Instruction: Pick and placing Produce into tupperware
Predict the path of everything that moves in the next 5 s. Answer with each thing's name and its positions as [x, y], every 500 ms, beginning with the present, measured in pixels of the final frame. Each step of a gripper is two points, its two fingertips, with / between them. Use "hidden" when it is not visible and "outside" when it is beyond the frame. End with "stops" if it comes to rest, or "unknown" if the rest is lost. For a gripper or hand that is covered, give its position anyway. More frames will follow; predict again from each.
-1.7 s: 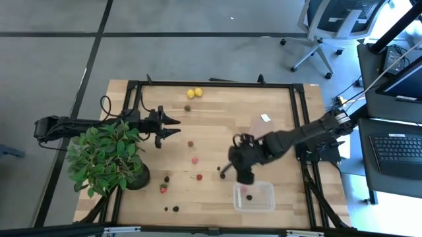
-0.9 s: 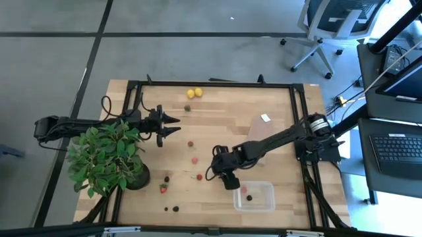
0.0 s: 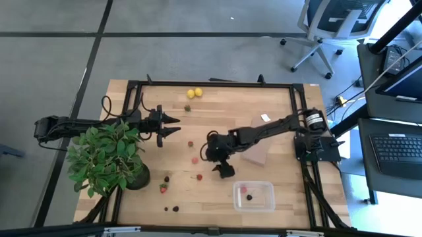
small dark blueberry: hidden [218, 169] [218, 169] hidden hidden hidden hidden hidden hidden hidden [218, 160]
robot's right gripper: [213, 171]/[210, 162] [231, 172]/[223, 166] [228, 172]/[218, 168] [228, 178]/[217, 176] [229, 183]/[219, 181] [229, 180]/[219, 176] [229, 181]/[220, 178] [227, 180]/[222, 179] [222, 174]/[217, 171] [228, 177]/[226, 172] [240, 189]/[240, 183]

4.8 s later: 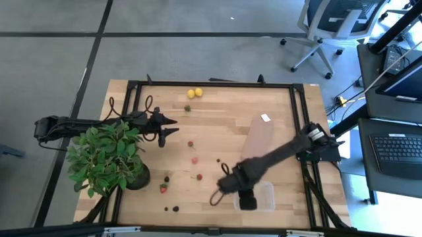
small dark blueberry: [218, 160] hidden hidden hidden hidden [218, 160] [218, 160] [218, 160] [218, 160] [217, 157] [216, 151]
robot's right gripper: [244, 193]/[244, 187] [239, 188]/[239, 182] [239, 191]/[239, 183] [225, 173]/[223, 165] [222, 167]/[218, 161] [222, 163]/[217, 158] [219, 163]/[214, 158] [219, 165]/[214, 160] [218, 164]/[215, 161] [218, 163]/[217, 161] [217, 153]/[216, 151]

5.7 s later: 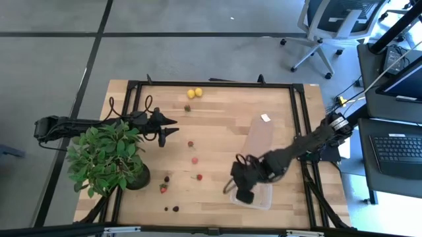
robot's left gripper: [178, 123]/[179, 128] [178, 123]/[179, 129] [178, 123]/[179, 129] [178, 123]/[179, 129] [178, 123]/[179, 128] [179, 120]/[181, 126] [179, 116]/[181, 121] [178, 111]/[181, 119] [182, 107]/[184, 118] [200, 131]/[200, 142] [204, 148]/[199, 159]
robot's right gripper: [239, 185]/[240, 182] [245, 193]/[245, 190] [246, 200]/[248, 191] [241, 181]/[241, 169] [212, 155]/[209, 144] [223, 143]/[219, 132] [237, 129]/[237, 119] [240, 124]/[241, 114] [240, 119]/[242, 109] [240, 115]/[243, 105] [240, 115]/[243, 105]

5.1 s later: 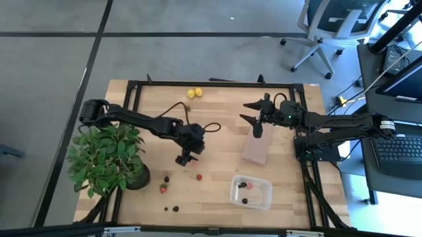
pink raspberry: [194, 160] [194, 160] [194, 160] [194, 160] hidden hidden [236, 115] [238, 113] [239, 112] [240, 117] [242, 130]
robot's left gripper: [204, 149]/[198, 160] [203, 154]/[196, 164] [200, 155]/[194, 164] [198, 158]/[195, 163] [207, 152]/[206, 155] [229, 114]/[229, 118] [238, 113]/[238, 116] [242, 110]/[242, 114] [243, 108]/[243, 114] [243, 108]/[242, 114] [234, 113]/[233, 125]
robot's right gripper: [240, 115]/[243, 105] [240, 115]/[243, 106] [240, 115]/[243, 106] [240, 116]/[243, 106] [240, 115]/[243, 108] [239, 115]/[242, 113] [240, 112]/[241, 110] [240, 112]/[240, 110] [240, 112]/[240, 110] [240, 112]/[240, 111] [240, 120]/[240, 119]

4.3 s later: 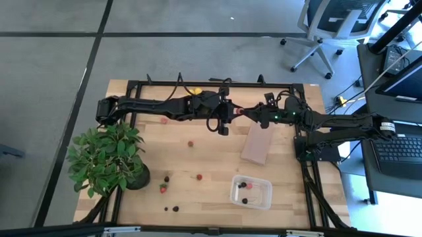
pink raspberry: [239, 111] [241, 125] [243, 138] [245, 152] hidden hidden hidden hidden hidden hidden hidden
green potted plant: [108, 160] [108, 160] [108, 160] [108, 160] [108, 161] [107, 162] [107, 163] [108, 166] [110, 170] stops
robot's left gripper: [243, 108]/[243, 113] [241, 108]/[241, 117] [224, 129]/[221, 140] [213, 138]/[211, 148] [204, 152]/[201, 164] [203, 163]/[198, 175] [203, 164]/[198, 176] [200, 167]/[198, 179] [200, 171]/[198, 181] [201, 172]/[200, 178] [199, 172]/[198, 177]
robot's right gripper: [240, 112]/[240, 111] [240, 113]/[240, 113] [243, 140]/[242, 139] [247, 155]/[246, 153] [243, 181]/[244, 179] [244, 190]/[244, 188] [244, 195]/[247, 188] [243, 197]/[246, 188] [242, 198]/[245, 189] stops

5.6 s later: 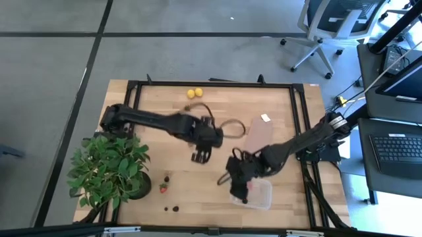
red berry: hidden [214, 109] hidden hidden hidden hidden hidden hidden [238, 141] hidden hidden
robot's left gripper: [212, 138]/[211, 144] [210, 108]/[210, 114] [219, 104]/[219, 110] [219, 100]/[219, 106] [218, 99]/[219, 105] [220, 98]/[221, 104] [220, 96]/[221, 105] [201, 104]/[203, 116] [211, 112]/[210, 123] [206, 115]/[205, 125] [203, 132]/[202, 141]
robot's right gripper: [232, 184]/[234, 175] [232, 133]/[236, 125] [227, 108]/[229, 103] [219, 108]/[222, 102] [216, 106]/[218, 100] [215, 105]/[217, 100] [216, 104]/[217, 101] [227, 123]/[228, 120] [239, 154]/[239, 150] [241, 175]/[241, 171] [246, 184]/[247, 180]

